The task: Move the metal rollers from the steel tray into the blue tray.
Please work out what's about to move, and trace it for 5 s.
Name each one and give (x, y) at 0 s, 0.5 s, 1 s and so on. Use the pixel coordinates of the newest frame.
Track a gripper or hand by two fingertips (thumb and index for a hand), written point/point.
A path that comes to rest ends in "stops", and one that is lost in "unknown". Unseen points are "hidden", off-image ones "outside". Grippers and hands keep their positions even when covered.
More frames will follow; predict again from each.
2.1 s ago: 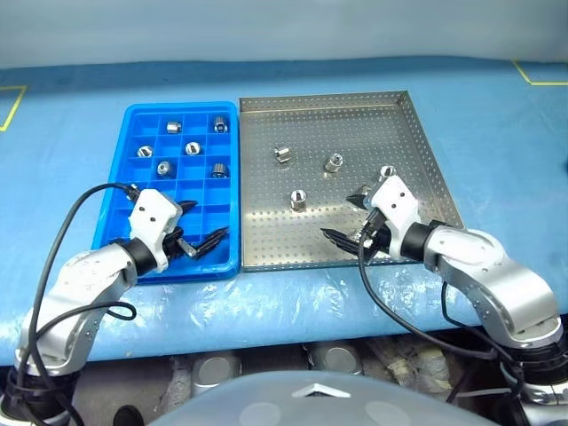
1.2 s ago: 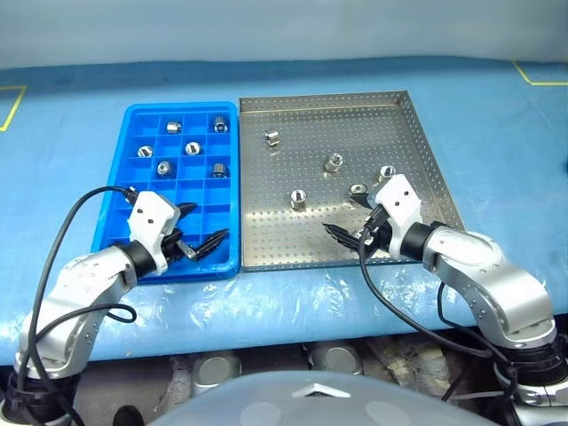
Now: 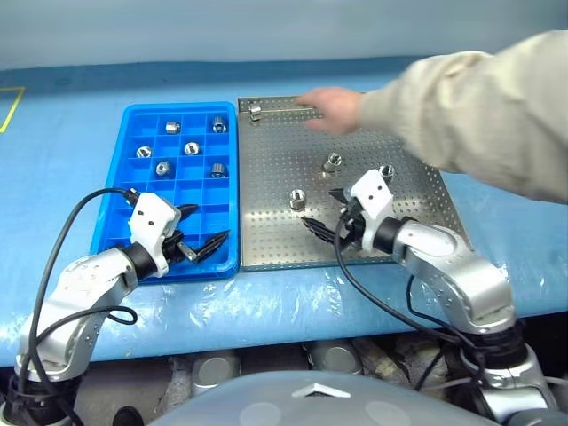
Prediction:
metal roller: (255, 112) (265, 126) (280, 152) (288, 163) (274, 163) (245, 165) (197, 175) (149, 184) (136, 196) (126, 204) (113, 213)
metal roller: (297, 200) (298, 200) (298, 200) (298, 200) (286, 199) (278, 199) hidden hidden hidden (290, 199) (275, 192)
metal roller: (333, 162) (334, 162) (334, 162) (333, 162) (320, 160) (314, 159) (324, 161) (333, 163) (332, 162) (324, 160) (312, 159)
metal roller: hidden hidden hidden (356, 193) (344, 190) (338, 188) (347, 191) (356, 194) (354, 193) (347, 190) (336, 188)
metal roller: (386, 175) (387, 175) (387, 175) (387, 174) (373, 169) (366, 167) (376, 171) (386, 175) (384, 174) (376, 170) (364, 167)
left gripper: (199, 206)/(230, 231) (200, 203)/(231, 229) (203, 197)/(234, 224) (221, 159)/(251, 187) (258, 138)/(282, 158) (243, 159)/(260, 169) (193, 170)/(211, 176) (142, 180)/(162, 182) (177, 182)/(203, 190) (279, 178)/(300, 208) (278, 182)/(297, 200)
right gripper: (328, 192)/(300, 217) (320, 187)/(291, 211) (325, 190)/(297, 215) (338, 194)/(308, 216) (347, 195)/(315, 216) (339, 194)/(306, 216) (308, 189)/(278, 215) (278, 185)/(250, 215) (293, 187)/(264, 215) (336, 192)/(305, 216) (341, 190)/(308, 211)
human hand on the right: (304, 124)/(296, 101) (321, 143)/(310, 129) (434, 187)/(429, 179) outside outside outside outside outside outside outside outside

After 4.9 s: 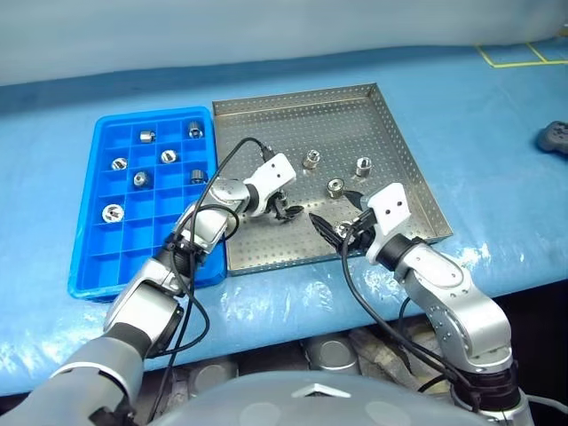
metal roller: (113, 213) (115, 211) hidden (146, 193) hidden (106, 218) (101, 222) (114, 213) (149, 191) hidden (128, 203)
metal roller: (280, 199) (259, 162) (149, 201) hidden hidden (136, 236) (132, 238) (142, 231) (173, 212) (171, 214) (155, 223)
metal roller: (311, 159) (314, 160) (341, 164) (341, 164) (327, 161) (304, 158) (271, 135) (201, 133) (138, 213) hidden (122, 260)
metal roller: (335, 187) (338, 189) (362, 196) (363, 196) hidden (330, 186) (325, 186) hidden (366, 197) (364, 196) hidden
metal roller: (363, 167) (366, 168) (392, 178) (393, 178) (379, 171) (357, 164) (352, 163) (364, 167) (398, 180) (395, 179) (379, 171)
metal roller: (343, 231) (344, 231) hidden hidden hidden (339, 228) (334, 227) hidden hidden hidden (353, 238)
left gripper: (286, 188)/(304, 208) (249, 156)/(272, 167) (138, 195)/(161, 196) (133, 202)/(180, 207) (244, 111)/(281, 135) (299, 145)/(323, 152) (262, 129)/(285, 135) (189, 133)/(215, 136) (131, 209)/(162, 210) (162, 189)/(207, 196) (231, 198)/(267, 223)
right gripper: (343, 192)/(309, 213) (335, 183)/(303, 205) (286, 185)/(258, 216) (289, 187)/(262, 217) (327, 179)/(294, 204) (336, 183)/(300, 204) (325, 178)/(290, 202) (292, 178)/(262, 209) (250, 190)/(229, 229) (303, 170)/(267, 193) (358, 179)/(315, 190)

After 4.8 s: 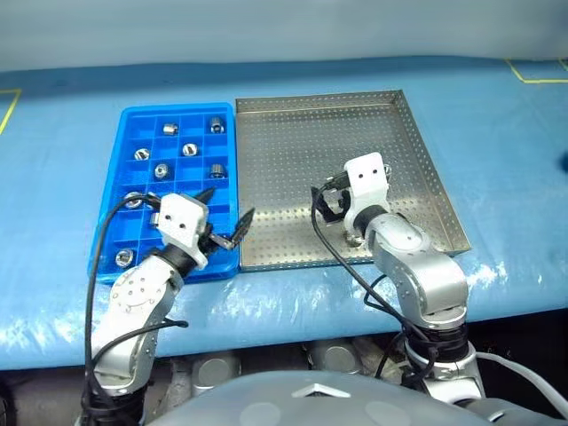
metal roller: (133, 201) (121, 208) (127, 203) (128, 203) (129, 202) (128, 203) (123, 205) (128, 203) (150, 191) (169, 181) (167, 182)
metal roller: (159, 220) (149, 226) (154, 223) (155, 222) (156, 222) (155, 222) (151, 225) hidden (185, 207) (191, 204) (189, 205)
metal roller: (125, 257) (116, 264) (123, 257) (125, 257) (126, 256) (125, 258) (120, 261) (124, 258) (143, 244) (159, 232) (157, 234)
metal roller: hidden (339, 189) (334, 186) (349, 161) (364, 135) (377, 110) (380, 97) (387, 97) (415, 108) (441, 117) (440, 116)
metal roller: (384, 173) (371, 169) (375, 167) hidden hidden hidden (376, 165) (381, 167) (403, 177) (424, 187) (423, 187)
metal roller: (354, 237) (351, 240) hidden hidden hidden (357, 230) (351, 230) (314, 187) (240, 155) (219, 173) (221, 189)
left gripper: (214, 188)/(255, 209) (256, 214)/(285, 246) (249, 220)/(280, 250) (249, 221)/(281, 252) (249, 222)/(281, 253) (253, 224)/(284, 256) (261, 226)/(291, 260) (236, 204)/(273, 232) (161, 206)/(209, 218) (126, 215)/(180, 221) (149, 208)/(200, 218)
right gripper: (357, 176)/(312, 186) (359, 185)/(319, 196) (345, 184)/(323, 190) (356, 184)/(328, 191) (367, 185)/(334, 191) (376, 195)/(338, 201) (365, 218)/(338, 228) (324, 178)/(304, 193) (249, 148)/(230, 164) (226, 163)/(201, 177) (270, 173)/(239, 180)

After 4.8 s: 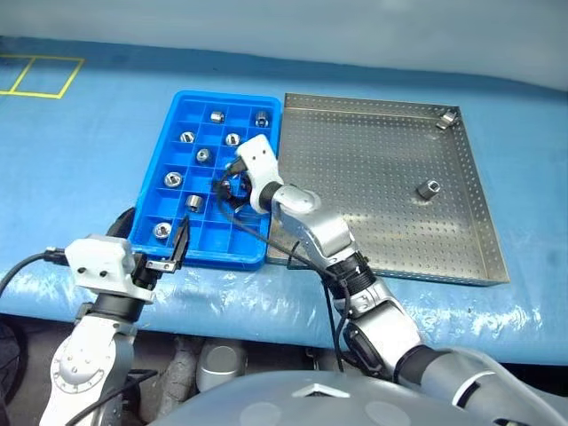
metal roller: (173, 179) (158, 186) (144, 194) (137, 197) (146, 192) (157, 187) (161, 185) (158, 186) (148, 192) (139, 197) (133, 200)
metal roller: (194, 202) (182, 208) (169, 215) (163, 218) (170, 214) (180, 208) (184, 207) (183, 207) hidden hidden hidden
metal roller: (162, 231) (150, 239) (138, 248) (130, 253) hidden (150, 238) (153, 236) (151, 238) (142, 244) (134, 250) (128, 254)
metal roller: (447, 119) (428, 112) (408, 105) (399, 101) (411, 104) (426, 110) (431, 113) (428, 112) hidden hidden hidden
metal roller: (429, 189) (415, 184) (401, 179) (376, 170) (291, 145) (225, 151) (239, 199) hidden hidden hidden (218, 224)
metal roller: (225, 187) (213, 191) (202, 195) (196, 196) (204, 193) (214, 191) (218, 190) (215, 190) (206, 193) (198, 195) (192, 197)
left gripper: (134, 208)/(187, 215) (172, 207)/(219, 222) (210, 207)/(251, 230) (225, 206)/(263, 232) (185, 205)/(229, 222) (154, 210)/(203, 220) (157, 212)/(205, 223) (168, 205)/(216, 218) (180, 199)/(226, 215) (192, 193)/(236, 211) (202, 189)/(243, 210)
right gripper: (245, 173)/(213, 182) (308, 174)/(277, 178) (371, 175)/(341, 174) (386, 167)/(366, 169) (300, 139)/(281, 147) (236, 143)/(217, 155) (246, 193)/(228, 212) (247, 201)/(220, 225) (275, 188)/(243, 208) (303, 175)/(267, 191) (335, 164)/(294, 174)

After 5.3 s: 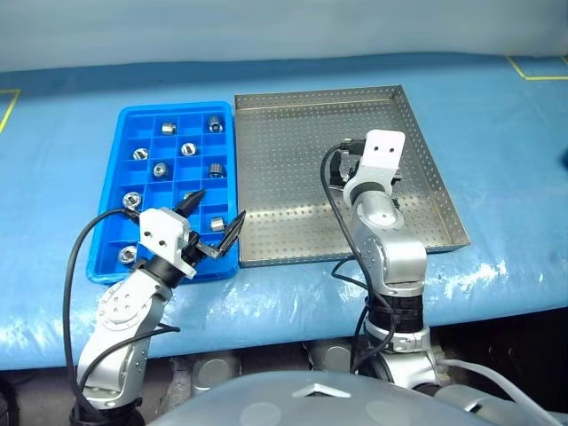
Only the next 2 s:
metal roller: (131, 201) (130, 201) (134, 199) (148, 192) (164, 184)
metal roller: hidden hidden (161, 218) (172, 213) (186, 206)
metal roller: (127, 255) (125, 256) (129, 254) (141, 244) (154, 235)
metal roller: (351, 169) hidden hidden (238, 160) (220, 218)
metal roller: (217, 224) (216, 225) (219, 223) (230, 221) hidden
metal roller: (191, 198) (189, 199) (193, 197) (206, 193) (221, 189)
left gripper: (205, 190)/(246, 210) (206, 192)/(247, 212) (208, 201)/(247, 220) (154, 209)/(201, 220) (128, 235)/(180, 240)
right gripper: (382, 152)/(336, 153) (366, 162)/(323, 162) (356, 167)/(331, 169) (267, 153)/(246, 165) (226, 207)/(199, 221)

